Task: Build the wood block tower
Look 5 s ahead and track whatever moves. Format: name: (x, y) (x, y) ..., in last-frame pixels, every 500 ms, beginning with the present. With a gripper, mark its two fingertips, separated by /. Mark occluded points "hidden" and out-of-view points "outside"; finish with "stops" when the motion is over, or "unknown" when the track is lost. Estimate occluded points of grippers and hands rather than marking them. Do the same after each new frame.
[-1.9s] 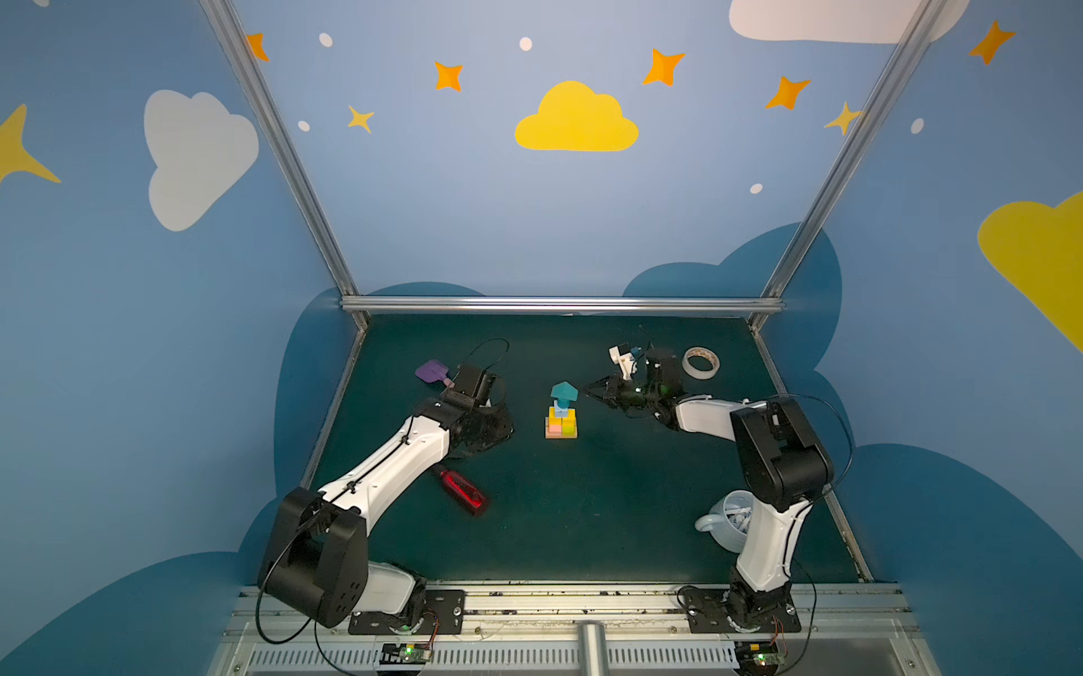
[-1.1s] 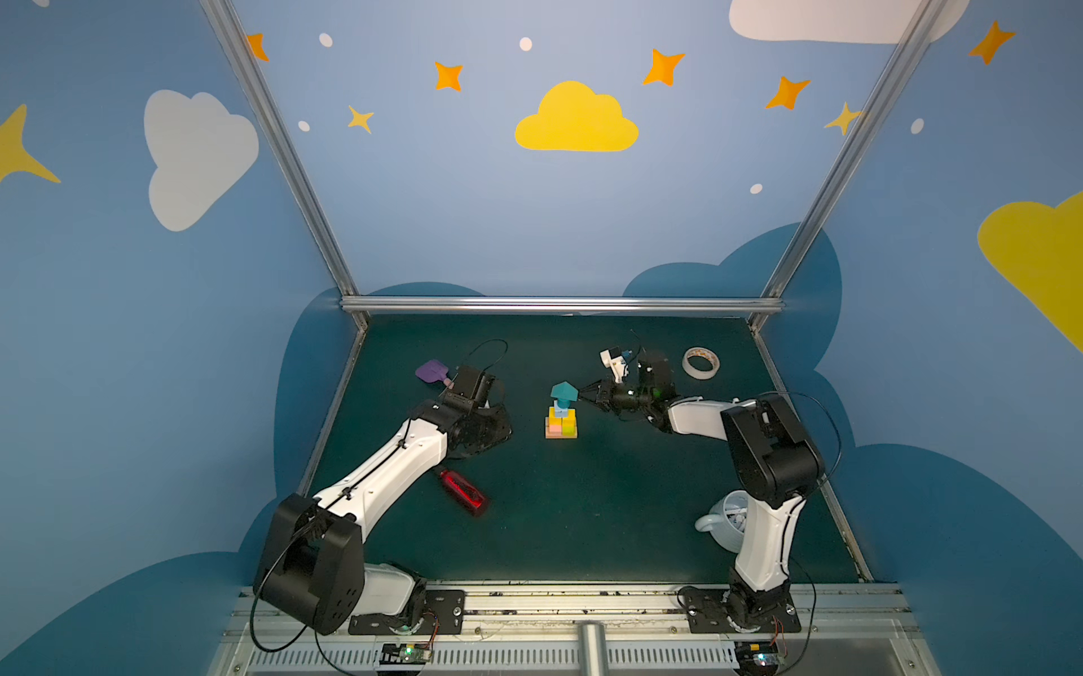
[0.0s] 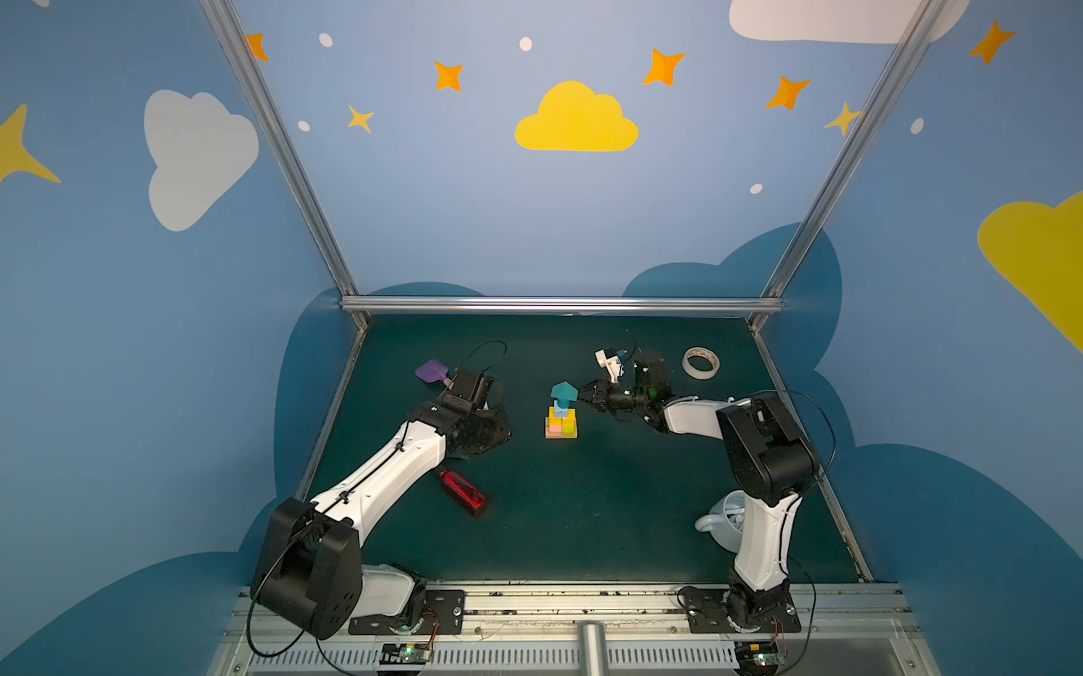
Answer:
left gripper: (508, 434)/(503, 424) (508, 434)/(503, 424) (508, 434)/(503, 424) (508, 434)/(503, 424) (508, 434)/(503, 424) (508, 434)/(503, 424) (508, 434)/(503, 424) (511, 434)/(506, 424) (520, 423)/(514, 413) (525, 394)/(520, 386) (535, 371)/(530, 365)
right gripper: (577, 392)/(579, 395) (576, 393)/(578, 397) (574, 394)/(576, 398) (573, 395)/(575, 398) (572, 395)/(574, 399) (575, 393)/(576, 397) (587, 387)/(589, 390) (597, 395)/(599, 399) (605, 401)/(606, 405) (593, 410)/(595, 413) (576, 413)/(577, 416)

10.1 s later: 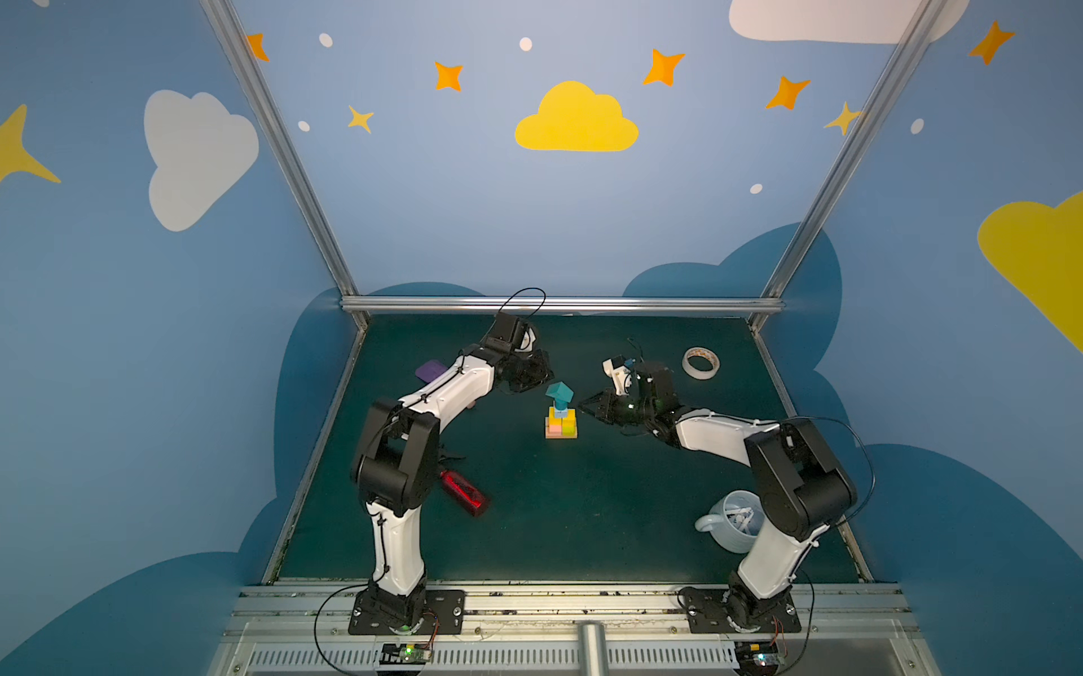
teal triangular block: (560, 392) (560, 392) (561, 390) (563, 387) (555, 385) (553, 380) (551, 374) stops
left gripper: (552, 377)/(547, 372) (550, 381)/(545, 376) (550, 384)/(545, 379) (550, 387)/(545, 382) (541, 386)/(535, 381) (526, 383)/(520, 378) (510, 381)/(504, 376) stops
right gripper: (579, 402)/(580, 406) (580, 402)/(582, 406) (581, 402)/(583, 406) (582, 402)/(584, 406) (575, 395)/(579, 400) (564, 382)/(571, 389) (553, 370)/(563, 379) stops

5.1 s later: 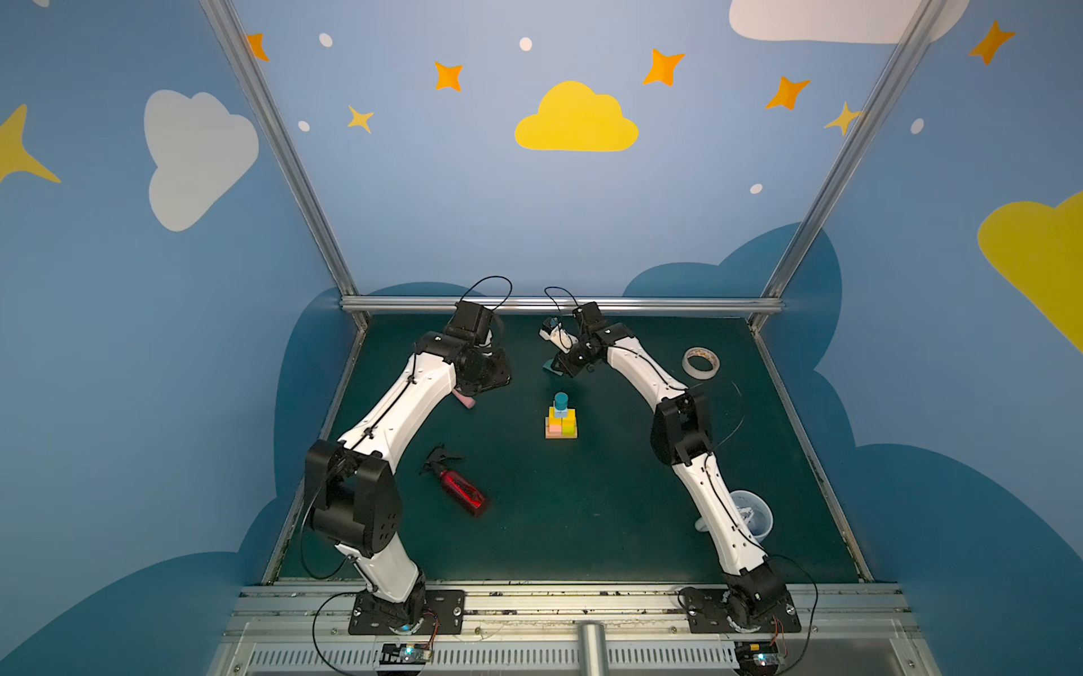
teal triangular block: (553, 367) (572, 314) (567, 369) (559, 389) stops
left gripper: (509, 380)/(503, 375) (503, 383)/(496, 378) (499, 390)/(493, 385) (494, 397)/(488, 392) (493, 397)/(486, 392) (492, 397)/(486, 392) (492, 397)/(486, 392) (492, 397)/(486, 392) (492, 397)/(486, 392) (492, 397)/(486, 390) (491, 397)/(484, 380)
right gripper: (553, 363)/(562, 373) (574, 311)/(582, 323) (571, 364)/(576, 375) (564, 384)/(567, 394) (562, 387)/(566, 397) (562, 387)/(565, 397) (562, 388)/(565, 398) (562, 390)/(565, 399) (562, 390)/(565, 400) (562, 386)/(569, 402) (570, 377)/(591, 389)

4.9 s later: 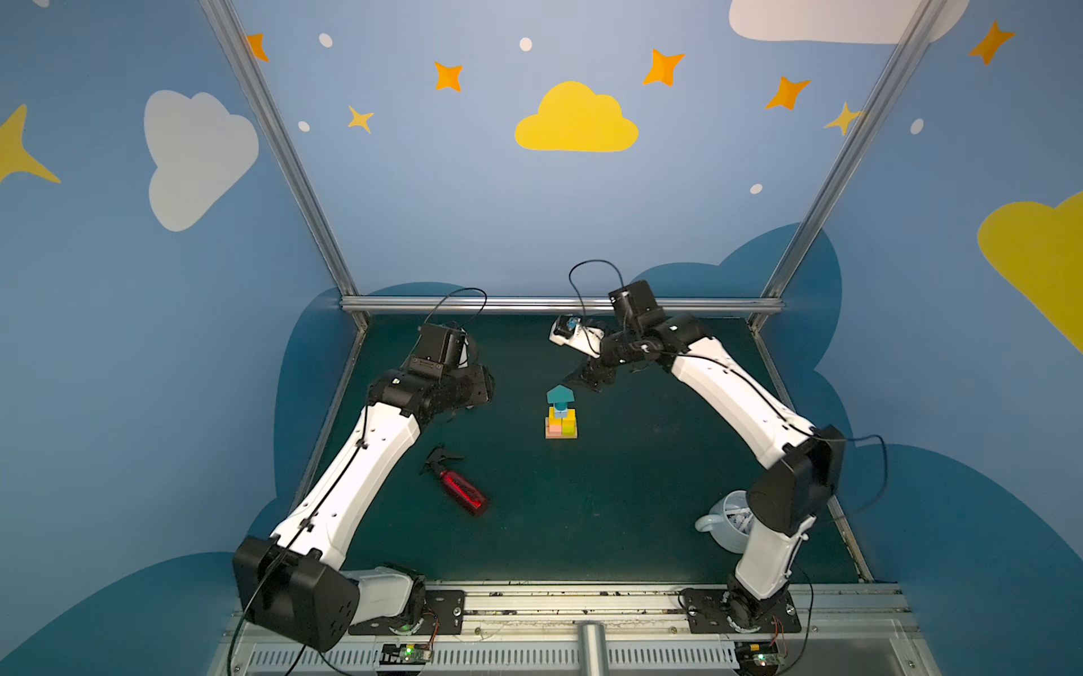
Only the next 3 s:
left gripper: (492, 395)/(486, 380) (479, 406)/(474, 377) (452, 436)/(381, 448) (447, 444)/(381, 459) (448, 424)/(386, 436) (455, 422)/(394, 431) (448, 411)/(387, 421)
right gripper: (563, 379)/(584, 389) (613, 363)/(636, 392) (670, 416)/(675, 443) (694, 413)/(699, 440) (684, 407)/(689, 434) (677, 414)/(682, 439) (677, 414)/(682, 439)

